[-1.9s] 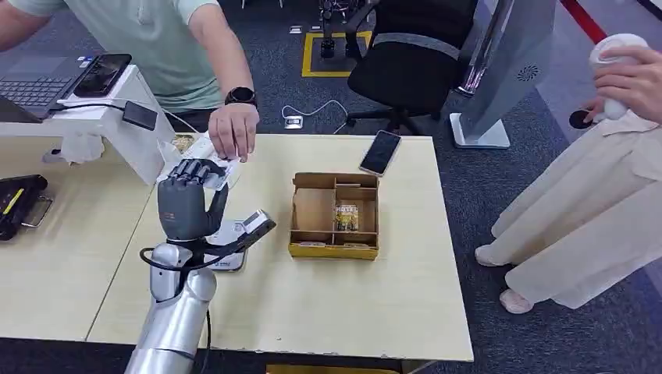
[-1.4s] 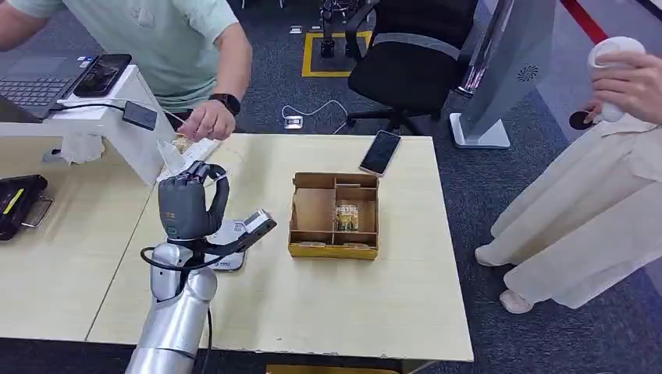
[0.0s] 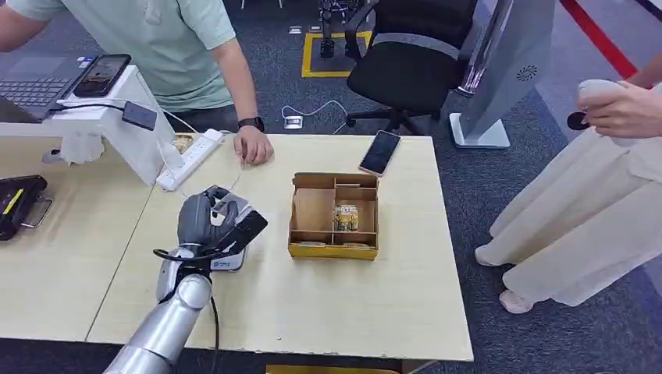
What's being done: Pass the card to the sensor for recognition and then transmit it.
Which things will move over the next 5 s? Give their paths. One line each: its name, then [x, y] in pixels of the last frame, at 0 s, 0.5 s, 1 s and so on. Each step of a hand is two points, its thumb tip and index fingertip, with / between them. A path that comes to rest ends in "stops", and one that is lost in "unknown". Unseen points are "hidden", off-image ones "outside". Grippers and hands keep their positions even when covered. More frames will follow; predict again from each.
white ID card: [218, 215] [220, 219] [222, 223] [224, 227] hidden hidden hidden [204, 181] [201, 177] [206, 173] [216, 165]
white handheld controller: [609, 108] [602, 114] [595, 120] [588, 126] [584, 125] [581, 124] [580, 109] [583, 83] [584, 67] [587, 61] [599, 63]
left robot hand: [234, 205]/[230, 195] [232, 210]/[228, 201] [230, 216]/[226, 206] [229, 222]/[224, 212] [236, 224]/[230, 215] [243, 226]/[237, 218] [238, 211]/[233, 204] [225, 184]/[222, 178] [213, 171]/[211, 164] [215, 171]/[211, 161] [225, 174]/[211, 155]
human hand with wristwatch on the left: [237, 153]/[248, 162] [238, 155]/[251, 164] [240, 157]/[253, 166] [241, 159]/[255, 168] [242, 160]/[256, 169] [243, 162]/[256, 169] [231, 153]/[246, 166] [212, 137]/[229, 160] [209, 143]/[219, 163] [218, 160]/[221, 172] [227, 155]/[230, 165]
standing person's left hand: [607, 84]/[578, 101] [599, 91]/[572, 109] [591, 98]/[565, 117] [582, 105]/[559, 125] [579, 105]/[555, 124] [575, 105]/[552, 122] [578, 91]/[555, 104] [585, 66]/[562, 73] [588, 49]/[565, 55] [591, 41]/[568, 45] [604, 42]/[581, 47]

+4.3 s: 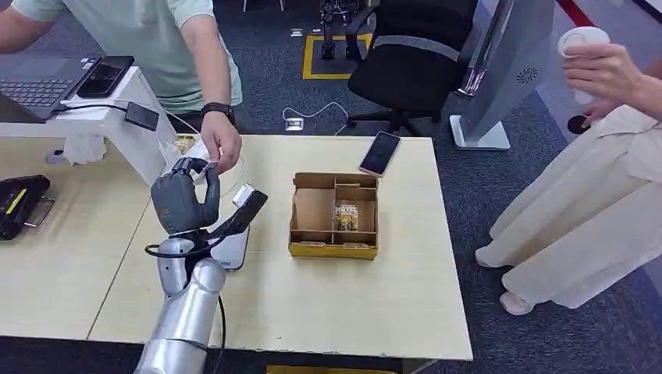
white ID card: [202, 175] [212, 170] [222, 157] [231, 144] [241, 131] [243, 146] stops
white handheld controller: [584, 63] [591, 58] [611, 70] [631, 81] [652, 93] [657, 106] [655, 108] [649, 107] [644, 100] [639, 91] [624, 86]
left robot hand: [210, 169]/[208, 163] [223, 173]/[215, 158] [227, 177]/[205, 151] [230, 181]/[196, 143] [234, 186]/[186, 135] [225, 216]/[184, 165] [232, 235]/[199, 183] [249, 259]/[232, 204] [264, 276]/[265, 218] [283, 275]/[287, 218] [299, 272]/[304, 215]
human hand with wristwatch on the left: [214, 159]/[217, 172] [224, 160]/[228, 172] [230, 147]/[234, 156] [236, 135]/[241, 141] [241, 122]/[248, 125] [248, 135]/[258, 142] [253, 144]/[264, 153] [263, 159]/[271, 166] stops
standing person's left hand: [588, 44]/[565, 50] [597, 35]/[572, 38] [615, 52]/[594, 60] [633, 68]/[615, 82] [652, 85]/[637, 104] [658, 96]/[646, 116] [656, 98]/[642, 116] [649, 94]/[631, 108] [645, 81]/[623, 91] [639, 67]/[616, 72] [625, 61]/[604, 67]

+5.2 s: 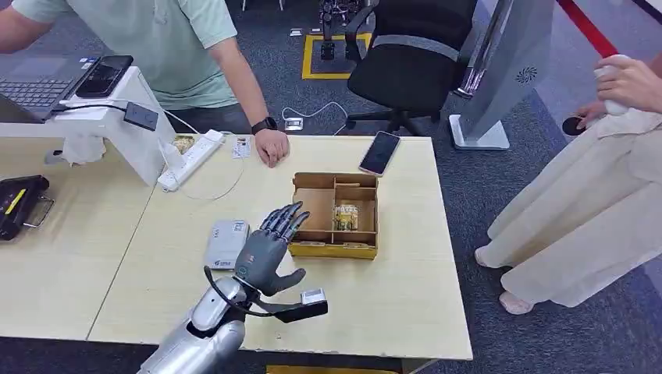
white handheld controller: [615, 85] [598, 91] [595, 86] [593, 81] [593, 75] [594, 77] [596, 80] [597, 83] [598, 87] [598, 86] [600, 79]
left robot hand: [304, 271]/[308, 213] [313, 266]/[317, 208] [315, 265]/[321, 209] [317, 264]/[325, 209] [318, 264]/[328, 207] [318, 262]/[328, 205] [317, 260]/[327, 204] [316, 256]/[325, 210] [314, 249]/[321, 228] [316, 247]/[322, 239] [319, 245]/[325, 235]
standing person's left hand: [617, 59]/[597, 65] [600, 66]/[578, 72] [596, 60]/[575, 67] [594, 54]/[573, 60] [594, 47]/[573, 54] [595, 48]/[574, 56] [596, 52]/[575, 60] [597, 56]/[576, 64] [598, 62]/[578, 69] [599, 60]/[578, 68] [601, 51]/[579, 59]

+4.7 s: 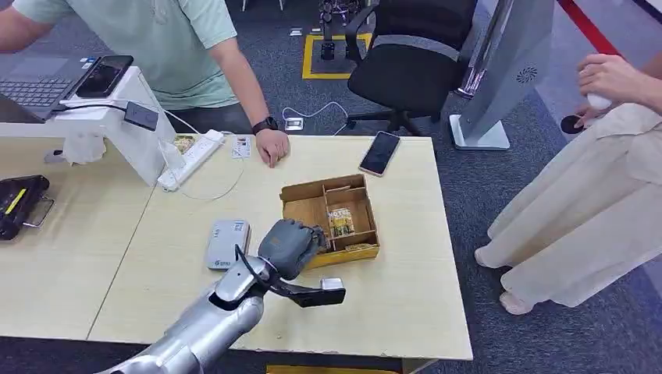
white handheld controller: [598, 85] [601, 76] [603, 67] [610, 65] [624, 72] [637, 80] [643, 82] [645, 81] [647, 81] [638, 88] [622, 98]
left robot hand: [318, 248]/[324, 242] [319, 243]/[326, 230] [321, 238]/[328, 218] [320, 237]/[328, 209] [317, 243]/[325, 206] [314, 249]/[322, 202] [315, 258]/[323, 205] [318, 270]/[326, 214] [322, 281]/[329, 222] [331, 283]/[338, 224] [335, 284]/[342, 224]
human hand with wristwatch on the left: [263, 160]/[271, 166] [263, 160]/[271, 166] [263, 160]/[271, 166] [264, 161]/[272, 167] [266, 162]/[274, 168] [268, 163]/[275, 169] [270, 164]/[279, 170] [271, 166]/[284, 172] stops
standing person's left hand: [599, 57]/[577, 65] [602, 47]/[581, 54] [606, 37]/[584, 44] [613, 35]/[591, 42] [626, 45]/[604, 54] [638, 56]/[616, 66] [644, 59]/[621, 69] [645, 57]/[623, 66] [645, 56]/[624, 63] [637, 63]/[615, 71] [622, 73]/[600, 82]

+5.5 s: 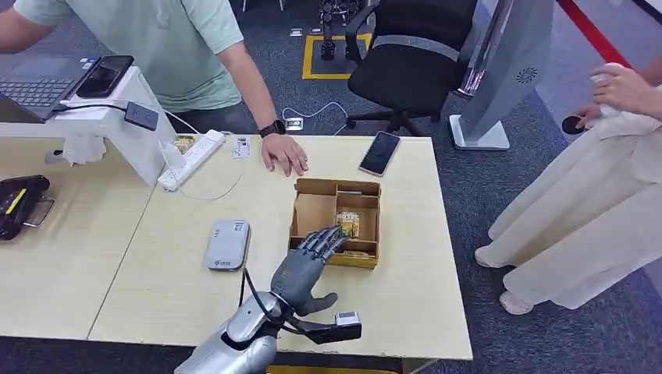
white handheld controller: [609, 91] [607, 83] [600, 83] [594, 85] [593, 81] [592, 73] [590, 65] [589, 62] [587, 61] [585, 64] [581, 72]
left robot hand: [336, 295]/[345, 238] [342, 288]/[351, 230] [351, 276]/[358, 219] [349, 281]/[358, 225] [349, 285]/[359, 230] [353, 284]/[364, 230] [358, 283]/[370, 229] [359, 282]/[373, 227] [358, 280]/[375, 226] [357, 278]/[375, 224] [355, 275]/[373, 222]
standing person's left hand: [611, 67]/[590, 73] [611, 59]/[591, 64] [605, 58]/[585, 63] [599, 60]/[578, 66] [598, 56]/[578, 62] [597, 49]/[579, 56] [597, 42]/[579, 49] [595, 39]/[578, 46] [593, 38]/[576, 45] [590, 41]/[573, 48] [585, 50]/[568, 58]

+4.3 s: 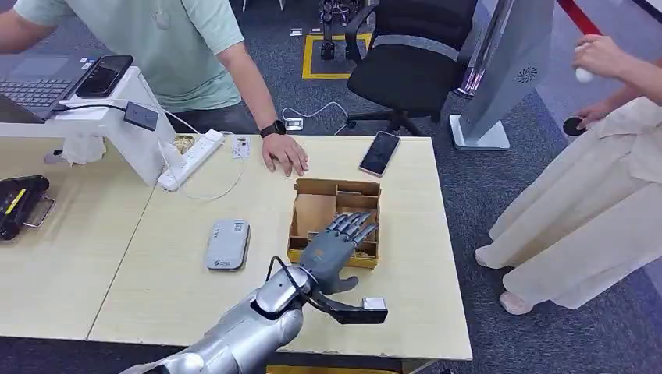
white handheld controller: [586, 61] [583, 69] [579, 76] [577, 79] [579, 74] [582, 70] [583, 76] [584, 74] [590, 56] [600, 24] [591, 13]
left robot hand: [358, 279]/[376, 225] [356, 276]/[374, 223] [354, 274]/[371, 221] [350, 278]/[370, 224] [348, 281]/[367, 229] [347, 279]/[365, 227] [348, 274]/[366, 228] [351, 267]/[362, 250] [351, 262]/[356, 252] [350, 252]/[355, 243] [340, 214]/[343, 205]
human hand with wristwatch on the left: [272, 169]/[288, 176] [272, 169]/[288, 176] [272, 169]/[288, 176] [215, 116]/[222, 126] [129, 38]/[123, 57] [119, 35]/[115, 61] [115, 41]/[110, 66] [118, 40]/[113, 67] [115, 40]/[109, 65] [129, 50]/[126, 75] [193, 93]/[198, 108]
standing person's left hand: [592, 37]/[575, 44] [587, 46]/[570, 54] [582, 56]/[565, 64] [580, 57]/[563, 66] [583, 51]/[566, 58] [588, 46]/[571, 53] [588, 53]/[571, 61] [590, 49]/[573, 56] [596, 30]/[580, 37] [608, 2]/[594, 9] outside

